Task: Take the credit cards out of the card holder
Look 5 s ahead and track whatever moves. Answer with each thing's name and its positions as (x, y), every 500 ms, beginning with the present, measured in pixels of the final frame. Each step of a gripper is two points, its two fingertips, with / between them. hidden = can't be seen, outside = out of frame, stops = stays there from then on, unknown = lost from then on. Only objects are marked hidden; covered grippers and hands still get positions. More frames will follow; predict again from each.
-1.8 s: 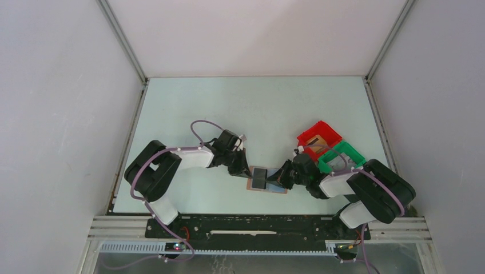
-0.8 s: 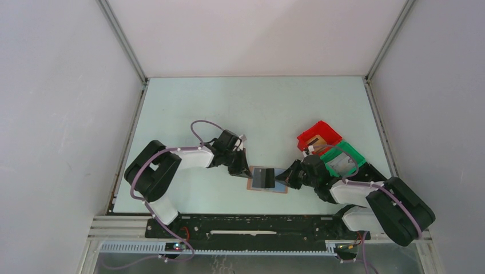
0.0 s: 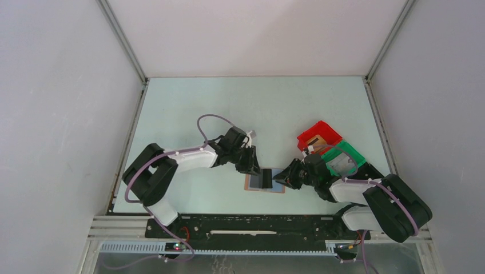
black credit card: (265, 179) (264, 179) (263, 179) (263, 179) (264, 179) (266, 179) (268, 179) (278, 177) (300, 162) hidden hidden
robot's left gripper: (259, 174)/(261, 173) (261, 176)/(263, 176) (264, 177)/(265, 176) (257, 173)/(259, 172) (257, 175)/(259, 175) (261, 177)/(262, 177) (261, 177)/(262, 177) (261, 176)/(262, 176) (253, 176)/(255, 176) (251, 170)/(253, 170) (250, 169)/(252, 169)
robot's right gripper: (274, 177)/(276, 179) (270, 175)/(273, 178) (267, 175)/(269, 178) (271, 176)/(273, 179) (271, 176)/(274, 179) (270, 175)/(273, 179) (272, 179)/(272, 179) (282, 175)/(282, 175) (301, 165)/(301, 165) (341, 157)/(341, 157) (362, 167)/(362, 167)

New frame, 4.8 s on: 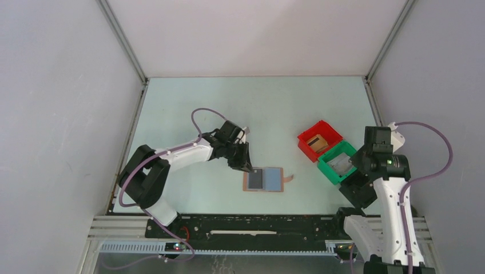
robot's right gripper: (357, 163)/(357, 163) (368, 174)/(368, 174) (373, 187)/(373, 187) (374, 188)/(374, 188) (363, 176)/(366, 179) (315, 140)/(320, 143) (265, 167)/(268, 168) (268, 170)/(271, 171) (276, 173)/(280, 174) stops

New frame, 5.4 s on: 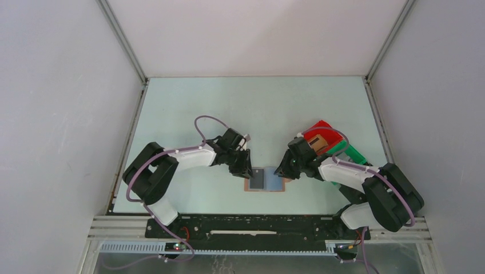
brown card holder with clear sleeves: (264, 179) (264, 179) (264, 179) (264, 179) (264, 179) (266, 179) (269, 179) (272, 180) (282, 183) stops
black credit card: (257, 179) (258, 179) (257, 179) (257, 179) (257, 179) (260, 179) (263, 179) (269, 180) (278, 182) (282, 183) (277, 182)
robot's left gripper: (250, 177)/(254, 177) (251, 178)/(255, 178) (258, 175)/(261, 175) (250, 175)/(254, 175) (250, 176)/(254, 176) (254, 176)/(259, 175) (259, 175)/(263, 174) (266, 173)/(270, 172) (273, 177)/(276, 176) (291, 173)/(294, 172) (296, 181)/(300, 181)
robot's right gripper: (275, 173)/(279, 175) (275, 173)/(279, 175) (275, 173)/(279, 175) (275, 173)/(279, 175) (275, 173)/(279, 175) (275, 173)/(278, 175) (275, 174)/(278, 175) (277, 174)/(280, 176) (289, 168)/(292, 171) (312, 177)/(315, 180) (313, 173)/(317, 177)

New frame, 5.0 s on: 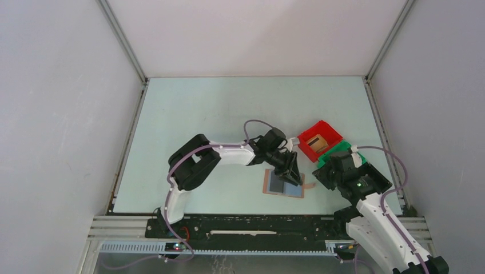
black credit card: (277, 182) (277, 182) (276, 182) (275, 182) (276, 182) (281, 182) (289, 182) stops
robot's left gripper: (298, 183)/(302, 183) (272, 174)/(276, 174) (270, 180)/(274, 180) (267, 183)/(272, 182) (269, 183)/(274, 183) (277, 182)/(282, 182) (294, 185)/(298, 185) (281, 177)/(285, 176) (283, 181)/(287, 180) (280, 183)/(284, 183) (281, 183)/(284, 183)
robot's right gripper: (314, 173)/(318, 177) (301, 180)/(306, 183) (300, 179)/(305, 183) (299, 178)/(304, 182) (299, 178)/(304, 182) (299, 179)/(303, 182) (299, 179)/(304, 183) (299, 177)/(304, 181) (292, 179)/(298, 182) stops

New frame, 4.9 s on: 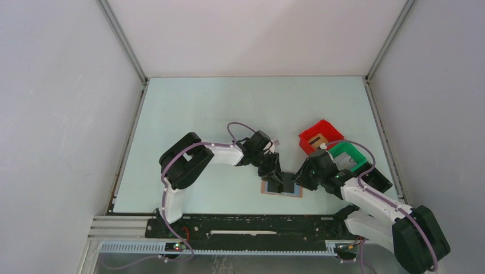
robot's left gripper: (280, 184)/(284, 183) (283, 182)/(283, 182) (281, 181)/(281, 181) (276, 181)/(276, 181) (275, 181)/(275, 181) (275, 181)/(277, 180) (275, 181)/(277, 180) (275, 184)/(278, 183) stops

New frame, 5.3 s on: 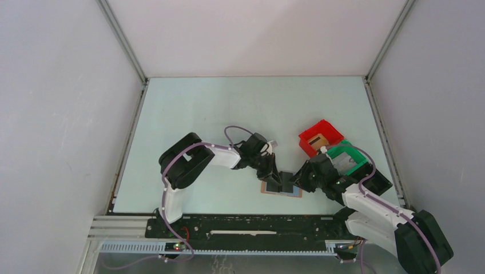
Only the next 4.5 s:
black credit card: (286, 182) (284, 181) (278, 178) (276, 173) (278, 168) (281, 166) hidden hidden hidden hidden
robot's left gripper: (282, 184)/(282, 184) (281, 182)/(281, 182) (273, 180)/(273, 180) (272, 173)/(272, 173) (273, 170)/(273, 170) (275, 168)/(275, 168) (266, 171)/(272, 169) stops
robot's right gripper: (290, 180)/(294, 183) (289, 180)/(293, 183) (289, 180)/(293, 183) (284, 174)/(291, 179) (283, 165)/(286, 169) (282, 167)/(282, 167) (308, 155)/(308, 155) (358, 177)/(358, 177) (375, 182)/(375, 182) (366, 182)/(367, 183)

